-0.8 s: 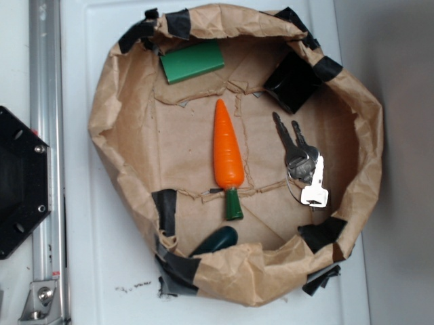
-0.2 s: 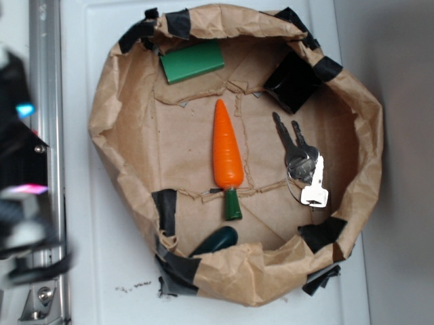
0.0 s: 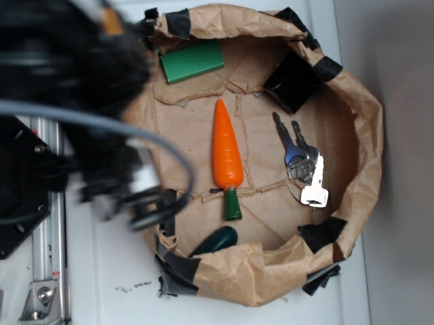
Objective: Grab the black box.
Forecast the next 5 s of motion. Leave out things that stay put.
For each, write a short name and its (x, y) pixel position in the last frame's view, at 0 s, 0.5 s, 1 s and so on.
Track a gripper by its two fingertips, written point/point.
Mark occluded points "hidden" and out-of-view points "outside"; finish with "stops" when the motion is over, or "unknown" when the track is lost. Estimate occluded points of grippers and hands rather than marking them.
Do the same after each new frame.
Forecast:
black robot gripper: (122, 152)/(119, 78) (206, 131)/(180, 67) (262, 115)/(225, 59) (274, 114)/(244, 59) (299, 106)/(268, 56) (308, 100)/(277, 57) (304, 96)/(275, 62) (276, 113)/(247, 71) (276, 143)/(244, 94) (266, 129)/(235, 82) (258, 102)/(222, 61)

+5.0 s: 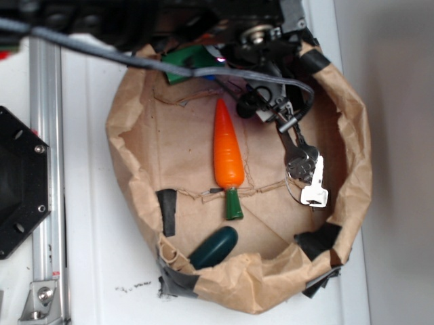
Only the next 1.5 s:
black box: (292, 83) (280, 94) (267, 90) (246, 119)
black robot gripper: (258, 102)/(222, 61) (283, 108)/(256, 72) (278, 104)/(257, 73) (261, 136)/(241, 101)

